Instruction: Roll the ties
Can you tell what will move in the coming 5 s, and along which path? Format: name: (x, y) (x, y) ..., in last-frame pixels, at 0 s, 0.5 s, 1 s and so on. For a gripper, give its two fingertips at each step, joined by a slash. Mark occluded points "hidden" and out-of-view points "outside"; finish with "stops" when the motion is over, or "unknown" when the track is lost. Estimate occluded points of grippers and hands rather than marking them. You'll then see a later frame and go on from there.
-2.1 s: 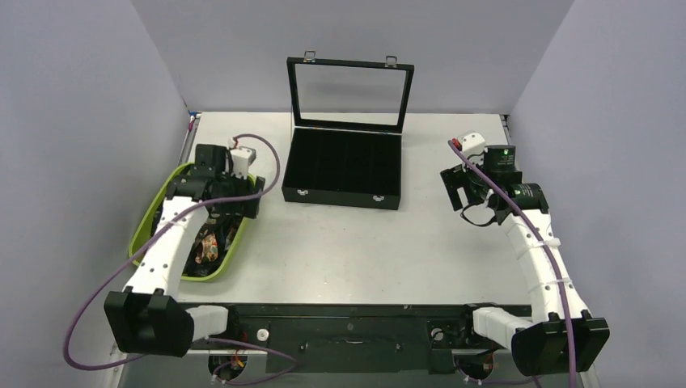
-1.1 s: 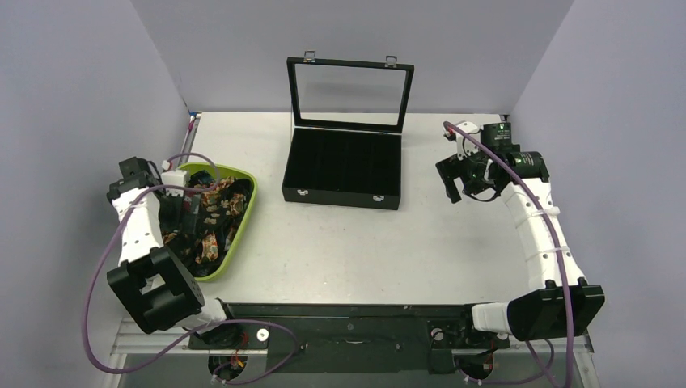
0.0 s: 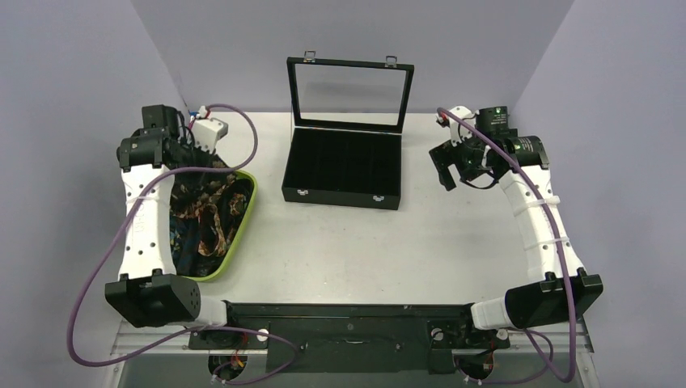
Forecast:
dark tie with gold leaf pattern: (206, 198) (209, 170) (206, 151) (204, 174) (204, 201) (202, 208) (202, 208) (202, 208) (203, 206) (197, 167) (155, 136)
red floral tie: (191, 207) (195, 204) (197, 201) (198, 204) (199, 208) (199, 209) (199, 209) (199, 209) (202, 209) (197, 170) (181, 177)
robot's left gripper: (203, 183)/(205, 184) (202, 164)/(204, 164) (212, 111)/(214, 111) (202, 203)/(204, 204) (193, 192)/(213, 199) (213, 188)/(228, 194) (212, 195)/(228, 200) (208, 197)/(229, 202) (219, 198)/(236, 201) (211, 150)/(213, 151) (133, 69)/(136, 69)
robot's right gripper: (441, 181)/(469, 164) (436, 178)/(464, 161) (420, 169)/(446, 153) (411, 179)/(436, 162) (412, 193)/(435, 177) (416, 193)/(439, 177) (424, 192)/(448, 177) (424, 195)/(448, 180) (425, 194)/(449, 180) (425, 184)/(450, 170) (424, 173)/(450, 160)

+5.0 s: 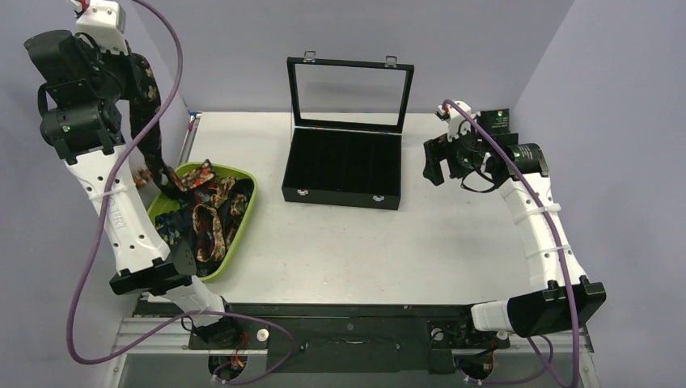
dark tie with gold leaf pattern: (151, 134) (241, 111) (334, 101) (369, 151) (390, 206) (411, 251) (416, 254) (409, 255) (400, 255) stops
robot's left gripper: (135, 69)/(138, 70) (195, 13)/(196, 14) (323, 15)/(324, 18) (371, 82)/(371, 84) (426, 178)/(426, 180) (407, 198)/(415, 226) (324, 213)/(327, 236) (329, 218)/(329, 237) (299, 226)/(299, 227) (280, 231)/(280, 233) (271, 226)/(271, 228)
robot's right gripper: (424, 173)/(450, 160) (420, 168)/(445, 153) (395, 158)/(420, 138) (391, 168)/(418, 140) (455, 150)/(499, 131) (526, 174)/(568, 168) (473, 254)/(486, 227) (456, 255)/(457, 227) (454, 260)/(453, 231) (436, 264)/(432, 238) (428, 240)/(427, 238)

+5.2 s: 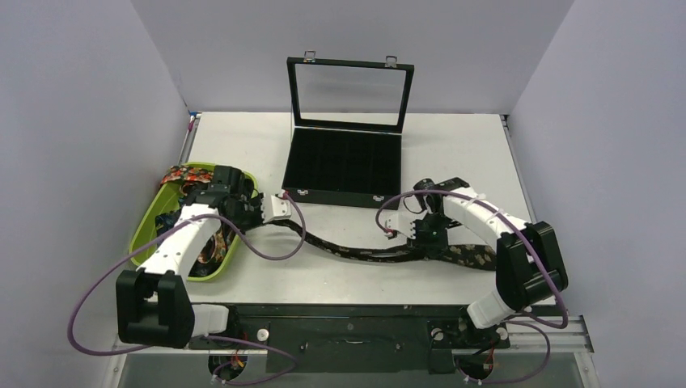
dark tie with gold leaf pattern: (397, 254) (388, 268) (386, 270) (386, 270) (386, 264) (387, 255) (390, 249) (390, 250) (391, 249) (396, 249) (399, 249)
robot's left gripper: (266, 223)/(266, 224) (260, 221)/(261, 246) (355, 227)/(351, 260) (422, 258)/(414, 280) (433, 275)/(432, 277) (422, 239)/(423, 240) (416, 243)/(417, 243) (415, 242)/(416, 243) (416, 242)/(417, 242) (403, 233)/(413, 238) (314, 200)/(322, 222)
robot's right gripper: (432, 256)/(432, 255) (433, 234)/(441, 218) (459, 241)/(476, 229) (479, 236)/(502, 228) (491, 241)/(515, 233) (469, 249)/(490, 237) (443, 249)/(464, 234) (434, 252)/(454, 234) (456, 257)/(458, 256) (478, 270)/(479, 268) (507, 247)/(516, 236)

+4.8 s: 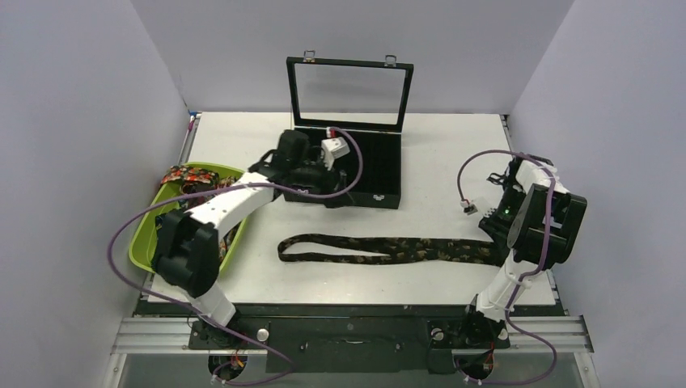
robot's left gripper: (346, 187)/(355, 204) (292, 224)/(292, 250) (306, 224)/(301, 253) (315, 231)/(315, 236) (305, 232)/(308, 258) (358, 246)/(357, 261) (358, 255)/(358, 258) (357, 242)/(357, 245) (346, 229)/(346, 254) (305, 196)/(322, 223) (305, 211)/(322, 236)
robot's right gripper: (505, 259)/(508, 254) (493, 234)/(504, 221) (471, 249)/(481, 238) (480, 251)/(485, 245) (477, 249)/(483, 239) (485, 239)/(493, 231) (488, 244)/(496, 236) (488, 244)/(496, 236) (478, 253)/(485, 246) (486, 251)/(491, 245) (492, 232)/(505, 218)

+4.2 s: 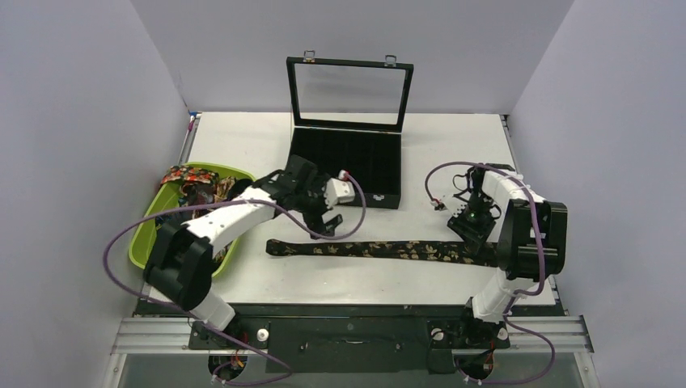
dark tie with gold leaf pattern: (394, 251) (396, 251) (397, 251) (401, 250) (413, 250) (443, 250) (450, 250) stops
robot's left gripper: (328, 207)/(335, 235) (304, 204)/(320, 231) (304, 210)/(322, 235) (303, 212)/(320, 236) (301, 215)/(319, 240) (302, 220)/(318, 245) (327, 230)/(341, 248) (367, 236)/(380, 240) (361, 249)/(371, 245) (345, 225)/(355, 230) (332, 231)/(338, 259)
robot's right gripper: (475, 253)/(481, 245) (502, 244)/(508, 238) (467, 222)/(486, 199) (441, 251)/(443, 234) (467, 254)/(467, 242) (510, 255)/(509, 244) (501, 226)/(505, 209) (453, 230)/(463, 217) (438, 224)/(449, 216) (417, 226)/(423, 224) (388, 237)/(391, 236)

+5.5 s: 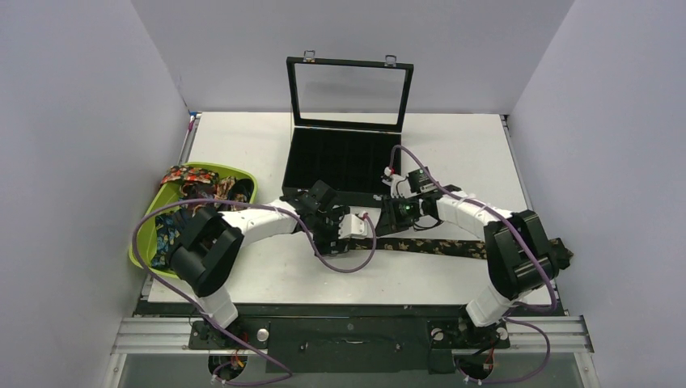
dark tie with gold leaf pattern: (451, 248) (455, 246) (457, 244) (458, 243) (459, 242) (465, 243) stops
robot's left gripper: (337, 231)/(336, 255) (348, 238)/(346, 252) (356, 244)/(357, 256) (344, 239)/(348, 257) (352, 241)/(354, 250) (377, 231)/(378, 239) (384, 229)/(386, 237) (387, 224)/(390, 237) (382, 223)/(388, 245) (379, 236)/(380, 241) (375, 238)/(377, 251)
robot's right gripper: (374, 234)/(376, 234) (383, 245)/(385, 245) (401, 242)/(404, 242) (378, 238)/(381, 238) (378, 244)/(380, 244) (382, 240)/(386, 240) (389, 228)/(398, 229) (390, 233)/(391, 233) (394, 233)/(395, 234) (398, 239)/(399, 239) (398, 242)/(400, 242)

